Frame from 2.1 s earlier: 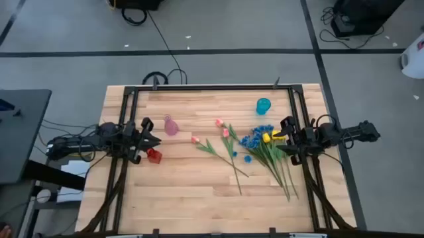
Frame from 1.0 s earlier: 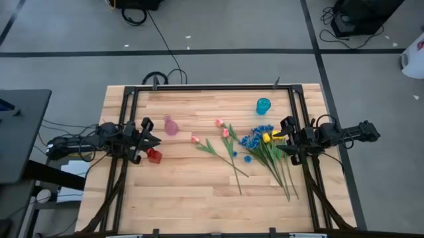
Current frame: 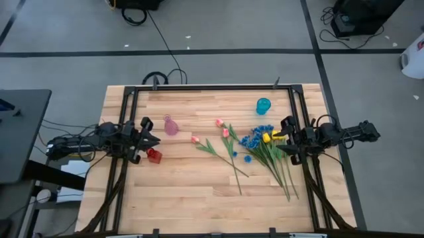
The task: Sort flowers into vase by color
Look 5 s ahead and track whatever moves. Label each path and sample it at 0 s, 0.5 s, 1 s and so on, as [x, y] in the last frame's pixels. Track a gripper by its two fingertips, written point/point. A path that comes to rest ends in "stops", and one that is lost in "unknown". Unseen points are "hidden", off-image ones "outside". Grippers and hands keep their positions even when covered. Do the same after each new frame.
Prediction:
robot's left gripper: [159, 140]/[158, 142] [157, 137]/[156, 140] [148, 136]/[146, 139] [149, 128]/[148, 130] [152, 126]/[151, 129] [153, 122]/[153, 124] [155, 123]/[154, 126] [155, 126]/[154, 128] [159, 129]/[159, 131] stops
robot's right gripper: [276, 145]/[274, 135] [284, 140]/[280, 130] [286, 139]/[282, 128] [286, 120]/[285, 111] [285, 113]/[286, 105] [252, 125]/[255, 116] [226, 147]/[229, 139] [212, 155]/[215, 148] [209, 160]/[212, 152] [215, 158]/[216, 153] [218, 158]/[219, 156]

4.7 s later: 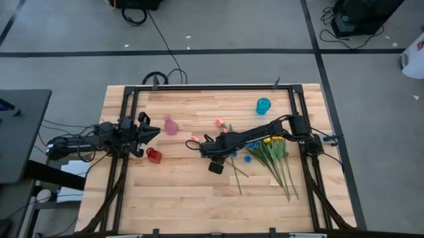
pink tulip: [216, 153] [214, 147] [215, 131] [230, 103] [253, 85] [262, 77] [266, 81] [264, 88] [260, 93] stops
robot's right gripper: [217, 159]/[218, 154] [219, 157]/[219, 156] [217, 130]/[217, 130] [227, 106]/[227, 106] [253, 84]/[253, 84] [260, 79]/[260, 78] [264, 83]/[264, 83] [263, 90]/[266, 89] [258, 95]/[266, 92] [261, 95]/[270, 91] [251, 110]/[258, 105]

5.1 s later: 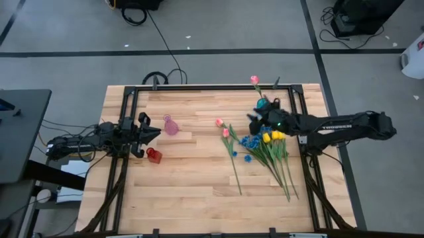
pink tulip: [232, 134] [232, 134] [232, 134] [231, 134] [227, 123] [228, 99] [256, 97] [267, 90] [271, 86] [267, 88] [263, 90]
robot's right gripper: [246, 116]/[252, 110] [230, 140]/[235, 134] [233, 143]/[236, 138] [236, 140]/[237, 138] [227, 124]/[228, 124] [226, 103]/[226, 102] [257, 101]/[257, 100] [267, 94]/[267, 93] [270, 86]/[270, 86] [265, 87]/[266, 87] [260, 93]/[261, 93]

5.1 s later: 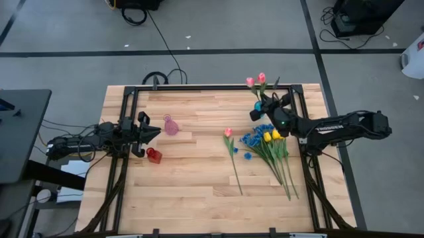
pink tulip: [233, 156] [233, 156] [233, 156] [233, 156] [233, 156] [233, 155] [232, 155] [228, 146] [241, 119] [271, 102] [276, 93]
robot's right gripper: [260, 94]/[261, 94] [257, 98]/[263, 94] [258, 104]/[264, 100] [234, 142]/[238, 137] [229, 164]/[233, 160] [231, 163]/[234, 160] [233, 161]/[234, 159] [232, 153]/[232, 153] [246, 125]/[246, 125] [267, 106]/[267, 106] [273, 96]/[273, 96]

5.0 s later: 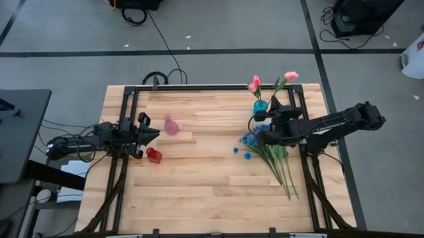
pink tulip: [276, 93] [274, 84] [269, 76] [272, 79] [272, 82] [271, 81] [267, 84] [263, 88] [260, 91] [258, 94] [257, 97]
robot's right gripper: [273, 96]/[273, 96] [269, 89]/[269, 89] [266, 76]/[266, 76] [267, 85]/[267, 85] [268, 88]/[268, 88] [266, 85]/[266, 85] [264, 88]/[264, 88] [261, 93]/[261, 93] [261, 98]/[262, 98] [262, 101]/[262, 101] [259, 103]/[262, 102]

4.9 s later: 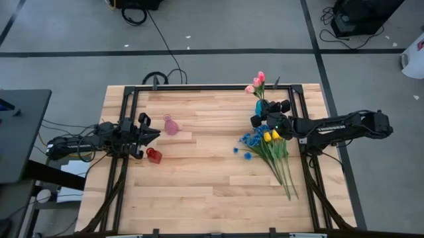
yellow tulip: [276, 162] [276, 162] [276, 162] [276, 162] [276, 162] [276, 162] [276, 161] [275, 159] [260, 154] [214, 135] [182, 113]
blue flower sprig: [258, 154] [258, 154] [258, 154] [258, 154] [258, 154] [258, 154] [255, 158] [252, 162] stops
robot's right gripper: [260, 103]/[262, 102] [256, 105]/[262, 102] [254, 107]/[260, 104] [253, 114]/[258, 110] [252, 150]/[256, 146] [276, 169]/[280, 167] [276, 168]/[278, 166] [278, 169]/[279, 168] [267, 158]/[268, 158] [213, 145]/[213, 144] [174, 116]/[174, 115]

